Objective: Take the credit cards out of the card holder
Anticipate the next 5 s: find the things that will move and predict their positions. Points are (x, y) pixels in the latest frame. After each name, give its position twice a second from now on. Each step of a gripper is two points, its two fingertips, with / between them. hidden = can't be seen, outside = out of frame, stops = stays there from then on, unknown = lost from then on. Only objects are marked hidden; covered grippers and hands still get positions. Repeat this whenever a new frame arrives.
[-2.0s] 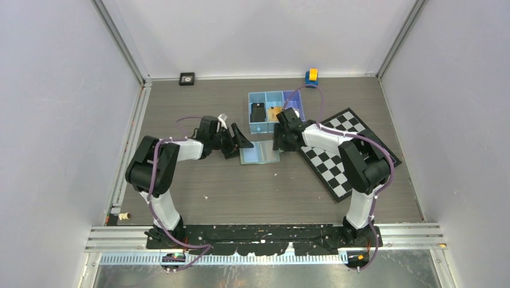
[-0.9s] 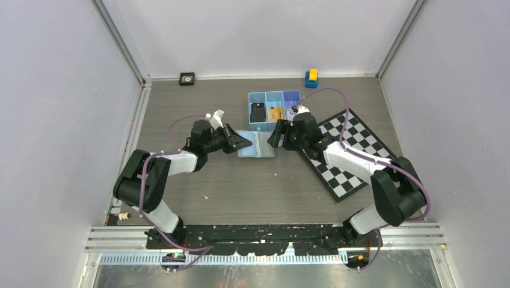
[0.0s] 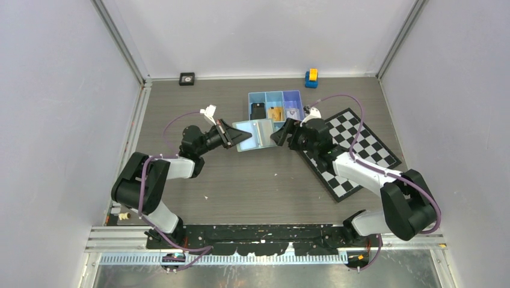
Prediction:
robot's right gripper: (272, 136)/(288, 139) (262, 139)/(275, 141) (264, 137)/(274, 139) (271, 133)/(274, 134) (268, 136)/(270, 136) (263, 139)/(264, 138) (259, 144)/(259, 143) (259, 142)/(264, 142) (270, 132)/(270, 133) (267, 132)/(269, 132) (260, 135)/(265, 135)

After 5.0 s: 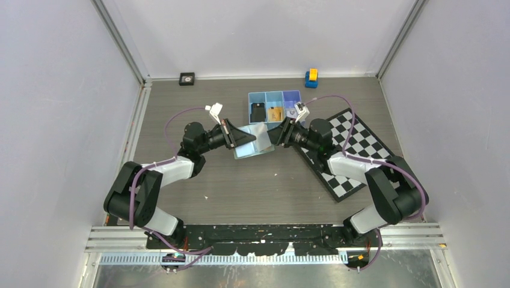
light green card holder: (253, 141) (251, 141) (250, 138) (251, 138) (248, 147) (246, 153) (248, 151) (258, 141) (257, 138) stops
robot's left gripper: (256, 137)/(256, 137) (253, 136)/(253, 136) (250, 133)/(251, 133) (248, 135)/(250, 134) (246, 138)/(252, 135) (247, 142)/(252, 139) (247, 141)/(250, 139) (242, 136)/(247, 132) (245, 139)/(249, 134) (249, 136)/(249, 135) (248, 134)/(248, 134)
robot's right gripper: (260, 135)/(265, 135) (257, 135)/(263, 136) (258, 134)/(261, 136) (258, 135)/(259, 135) (257, 144)/(258, 144) (253, 149)/(255, 148) (259, 146)/(261, 145) (268, 138)/(270, 138) (267, 136)/(268, 136) (263, 136)/(264, 136) (264, 133)/(269, 138)

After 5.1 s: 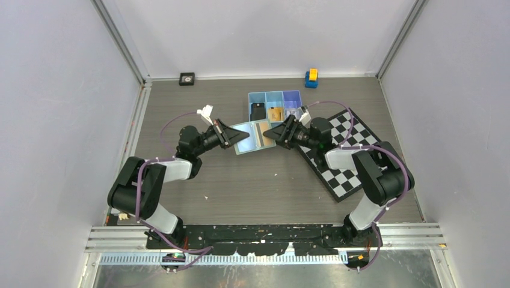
orange credit card: (265, 134) (264, 134) (261, 136) (259, 137) (257, 138) stops
robot's right gripper: (264, 134)/(269, 139) (262, 134)/(267, 136) (266, 134)/(268, 135) (267, 135)/(267, 135) (261, 139)/(263, 139) (256, 143)/(263, 143) (257, 142)/(258, 142) (257, 141)/(258, 141) (256, 142)/(257, 142) (260, 143)/(267, 144) (256, 141)/(262, 141)

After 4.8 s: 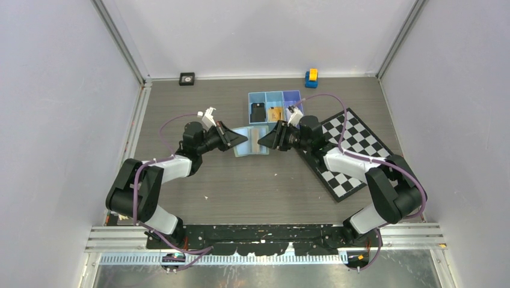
robot's left gripper: (247, 138)/(247, 138) (249, 140)/(249, 140) (249, 140)/(249, 140) (252, 140)/(252, 140) (255, 141)/(255, 141) (253, 142)/(256, 140) (254, 141)/(258, 138) (253, 142)/(256, 140) stops

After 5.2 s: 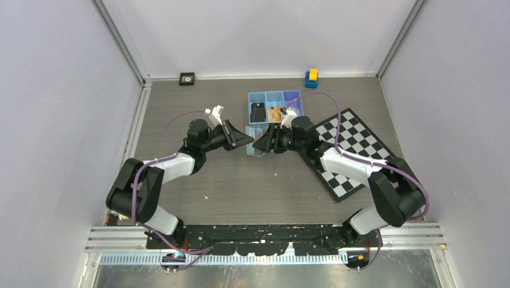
light green card holder: (257, 142) (258, 142) (254, 140) (253, 140) (252, 138) (253, 137) (255, 136) (256, 136) (260, 136) (265, 136) (266, 134)
robot's right gripper: (253, 146)/(262, 145) (256, 147)/(258, 146) (257, 145)/(258, 145) (257, 145)/(258, 145) (259, 143)/(260, 143) (259, 142)/(260, 142) (278, 134)/(285, 138) (268, 135)/(271, 135) (258, 140)/(261, 141) (263, 133)/(265, 134) (262, 132)/(263, 133)

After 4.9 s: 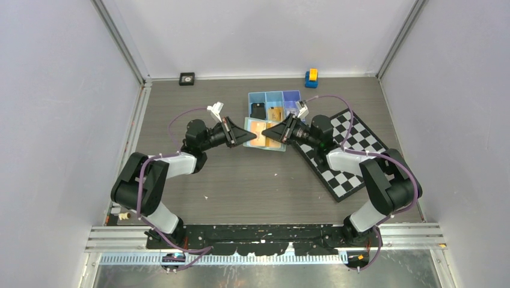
light green card holder: (265, 134) (266, 134) (263, 133) (259, 134) (257, 134) (257, 134) (249, 133) (241, 134) (236, 135) stops
orange credit card: (257, 134) (258, 133) (263, 132) (266, 134) (267, 136) (266, 135) (271, 126) (274, 109) (276, 99) (276, 104) (276, 109)
robot's left gripper: (256, 136)/(256, 135) (255, 135)/(256, 134) (250, 135)/(250, 134) (248, 136)/(248, 135) (246, 136)/(246, 135) (246, 135)/(246, 135) (239, 135)/(240, 135) (232, 137)/(233, 136) (228, 139)/(229, 138) stops
robot's right gripper: (262, 132)/(263, 133) (264, 131)/(264, 131) (268, 130)/(268, 130) (272, 132)/(272, 132) (273, 135)/(273, 135) (272, 134)/(272, 134) (276, 124)/(276, 124) (279, 107)/(279, 107) (279, 96)/(279, 96) (280, 100)/(280, 100) (280, 112)/(280, 112)

